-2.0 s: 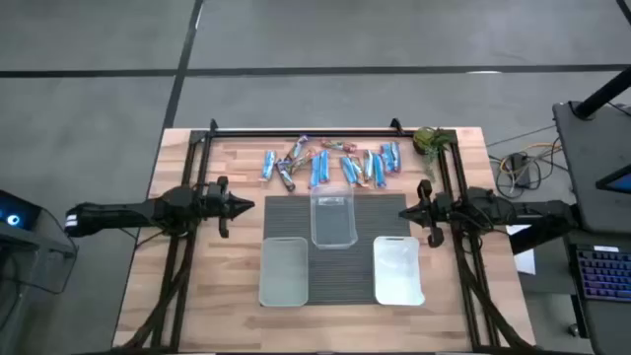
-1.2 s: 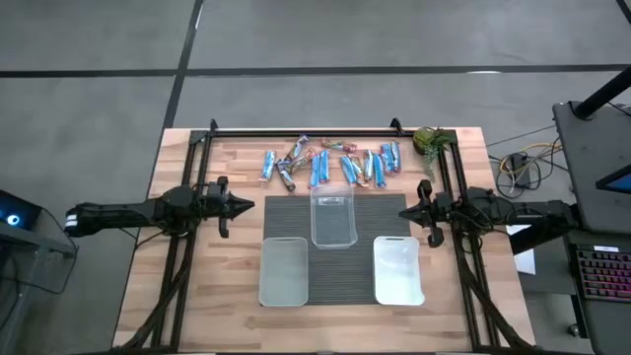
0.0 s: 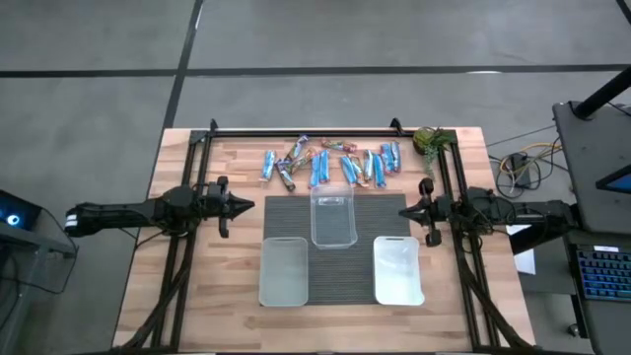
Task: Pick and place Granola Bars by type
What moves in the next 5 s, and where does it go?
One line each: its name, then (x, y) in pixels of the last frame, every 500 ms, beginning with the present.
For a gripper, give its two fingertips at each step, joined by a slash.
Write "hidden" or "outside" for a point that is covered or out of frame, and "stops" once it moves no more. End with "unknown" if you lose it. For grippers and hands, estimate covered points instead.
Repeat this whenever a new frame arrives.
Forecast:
robot's left gripper: (256, 208)/(256, 208) (256, 208)/(256, 208) (256, 208)/(256, 208) (254, 199)/(254, 199) (252, 196)/(252, 196) (221, 169)/(221, 169) (211, 148)/(211, 148) (204, 124)/(204, 124) (216, 114)/(216, 114) (237, 116)/(237, 116) (256, 129)/(256, 129)
robot's right gripper: (398, 212)/(398, 212) (398, 211)/(398, 211) (399, 210)/(399, 210) (405, 203)/(405, 203) (423, 192)/(423, 192) (450, 172)/(450, 172) (471, 149)/(471, 149) (469, 124)/(469, 124) (460, 113)/(460, 113) (444, 112)/(444, 112) (420, 124)/(420, 124)

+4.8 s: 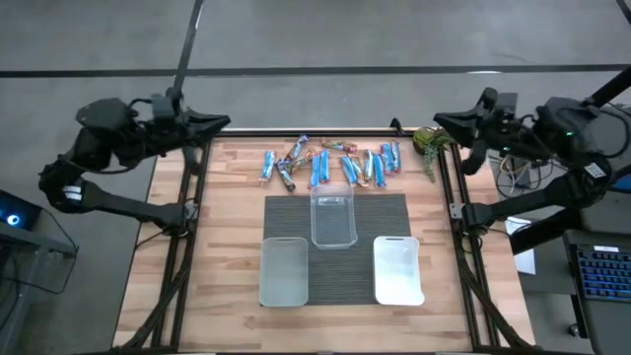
robot's right gripper: (431, 119)/(431, 119) (405, 129)/(405, 129) (406, 118)/(406, 118) (400, 110)/(400, 110) (409, 80)/(409, 80) (422, 69)/(422, 69) (416, 84)/(416, 84) (421, 88)/(421, 88) (421, 93)/(421, 93) (419, 111)/(419, 111) (412, 125)/(412, 125)

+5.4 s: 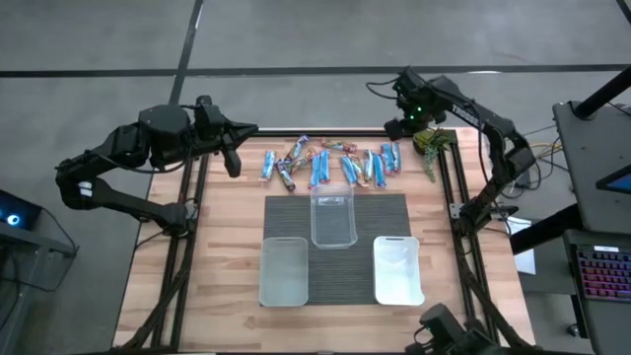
robot's right gripper: (406, 135)/(406, 135) (403, 144)/(403, 144) (397, 146)/(397, 146) (397, 150)/(397, 150) (396, 148)/(396, 148) (394, 147)/(394, 147) (392, 148)/(392, 148) (392, 148)/(392, 148) (392, 150)/(398, 150) stops

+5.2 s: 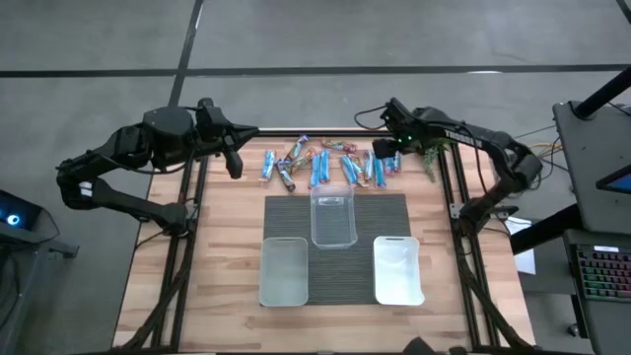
robot's right gripper: (388, 153)/(398, 152) (397, 160)/(407, 159) (395, 168)/(403, 166) (394, 166)/(402, 164) (391, 178)/(398, 175) (387, 185)/(393, 182) (402, 167)/(408, 164) (408, 173)/(415, 170) (403, 178)/(410, 175) (397, 177)/(403, 174) (400, 174)/(406, 170)

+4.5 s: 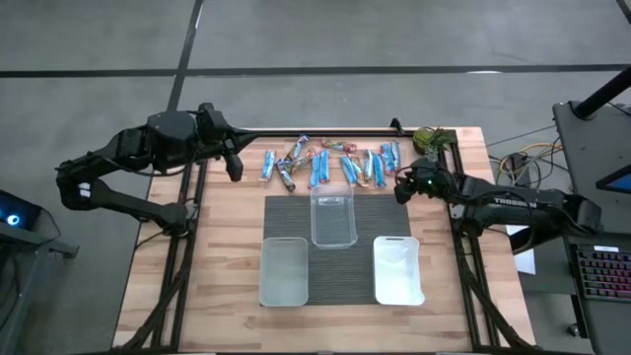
robot's right gripper: (397, 177)/(403, 174) (400, 174)/(406, 170) (395, 172)/(401, 169) (393, 173)/(403, 168) (390, 175)/(400, 170) (391, 172)/(401, 168) (392, 170)/(401, 165) (393, 169)/(402, 165) (398, 167)/(399, 167) (396, 164)/(396, 164) (396, 154)/(397, 153)

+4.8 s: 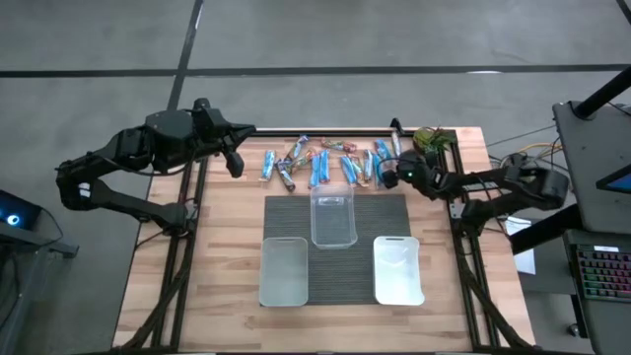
blue-wrapped granola bar: (397, 147) (386, 146) (370, 145) (357, 149) (340, 168) (319, 196) (297, 224) (287, 240) (283, 249) (280, 257) (284, 262)
robot's left gripper: (255, 128)/(255, 128) (255, 128)/(255, 128) (253, 138)/(253, 138) (239, 135)/(239, 135) (236, 136)/(236, 136) (234, 138)/(234, 138) (228, 136)/(228, 136) stops
robot's right gripper: (397, 159)/(398, 159) (390, 154)/(390, 154) (372, 161)/(372, 161) (363, 161)/(363, 161) (361, 172)/(361, 171) (338, 193)/(338, 192) (311, 227)/(311, 226) (297, 251)/(297, 250) (295, 258)/(294, 257) (295, 259)/(295, 258) (299, 258)/(298, 251)

